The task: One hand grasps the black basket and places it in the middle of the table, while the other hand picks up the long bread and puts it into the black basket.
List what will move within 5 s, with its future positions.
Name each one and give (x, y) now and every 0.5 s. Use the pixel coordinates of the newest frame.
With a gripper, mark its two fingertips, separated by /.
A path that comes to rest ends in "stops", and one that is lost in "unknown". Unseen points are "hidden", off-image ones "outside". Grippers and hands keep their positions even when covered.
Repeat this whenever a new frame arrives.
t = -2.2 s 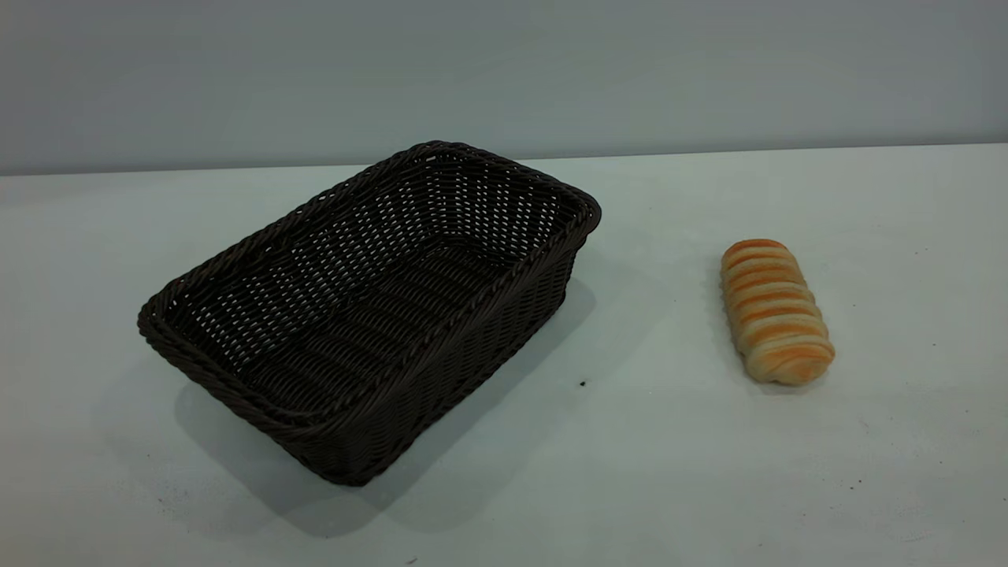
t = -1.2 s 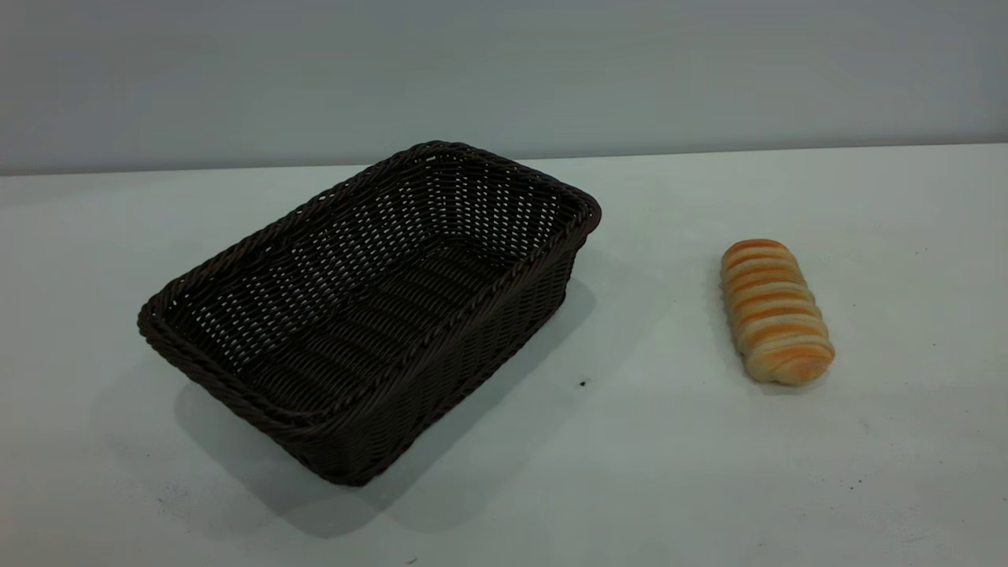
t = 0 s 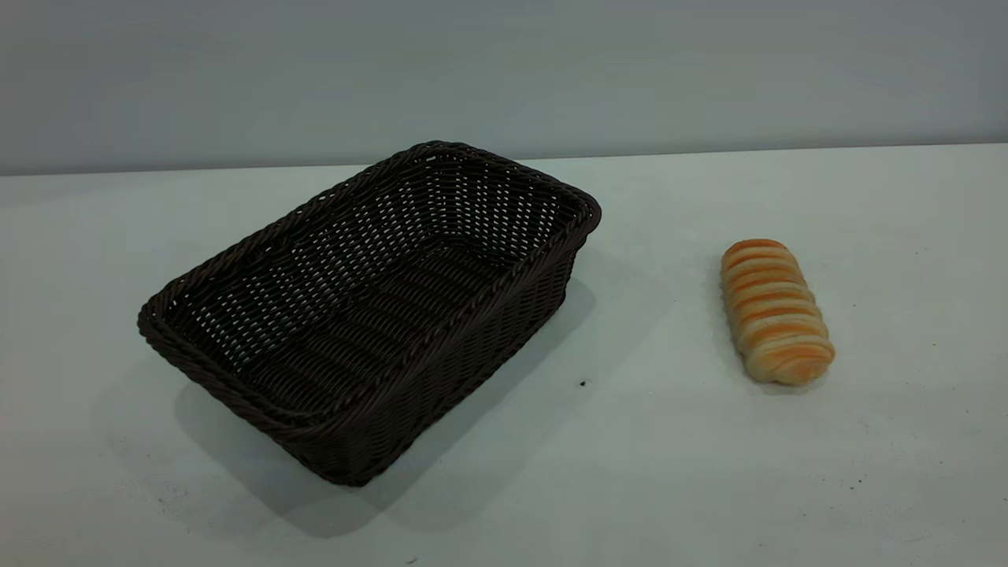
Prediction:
black wicker basket: (372, 309) (372, 309) (372, 309) (372, 309) (372, 309) (375, 309) (377, 309) (429, 310) (450, 310) (457, 298) (465, 282)
robot's left gripper: outside outside outside outside/(6, 220) (59, 348)/(151, 311) (158, 400)/(237, 360) (204, 396)/(273, 352) (278, 415)/(311, 385) (280, 399)/(313, 370) (249, 307)/(283, 293) (302, 266)/(333, 258)

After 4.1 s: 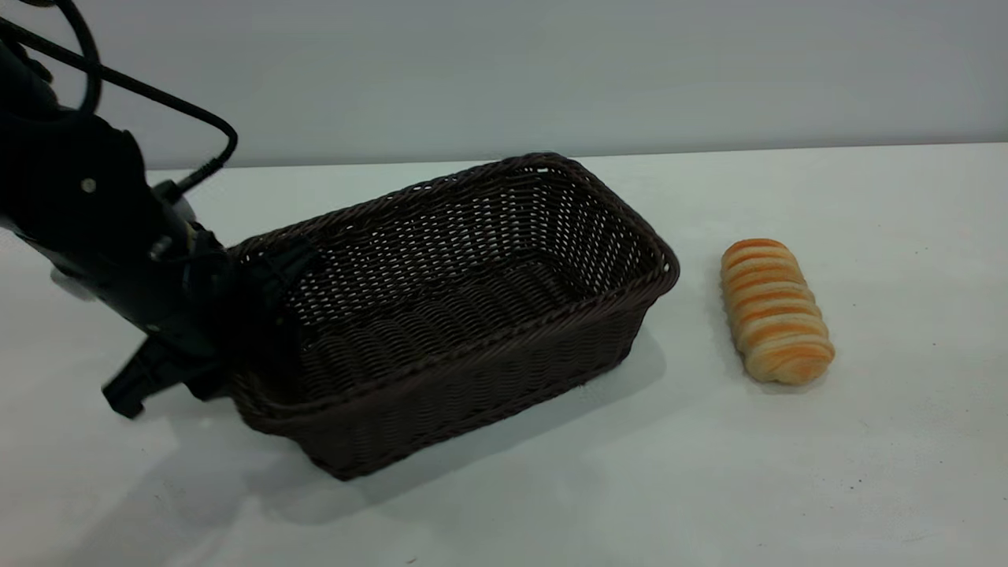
black wicker basket: (450, 310) (458, 294) (466, 278) stops
robot's left gripper: (266, 390)/(299, 363) (257, 279)/(291, 268) (307, 263)/(338, 256) (307, 261)/(338, 255) (287, 263)/(339, 251) (285, 216)/(345, 202) (280, 202)/(340, 189) (214, 35)/(280, 18) outside outside outside
robot's right gripper: outside outside outside outside outside outside outside outside (894, 55)/(956, 64) (813, 182)/(865, 182) (776, 281)/(823, 281)

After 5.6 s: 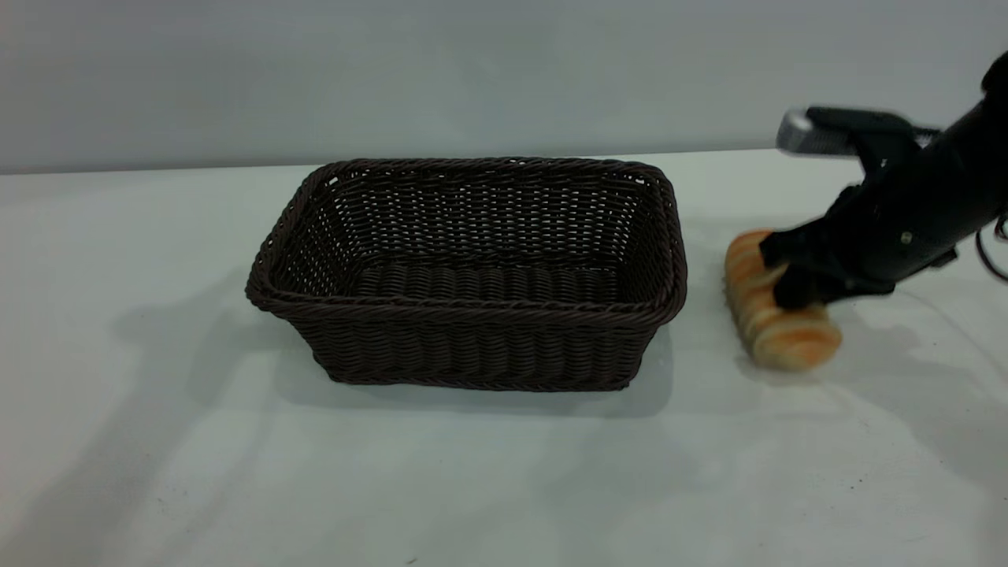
long striped bread: (780, 301) (729, 131) (569, 181) (536, 269) (529, 287) stops
robot's right gripper: (787, 298)/(792, 298) (724, 113)/(728, 113) (581, 163)/(600, 164) (631, 88)/(677, 89) outside outside outside outside outside outside outside

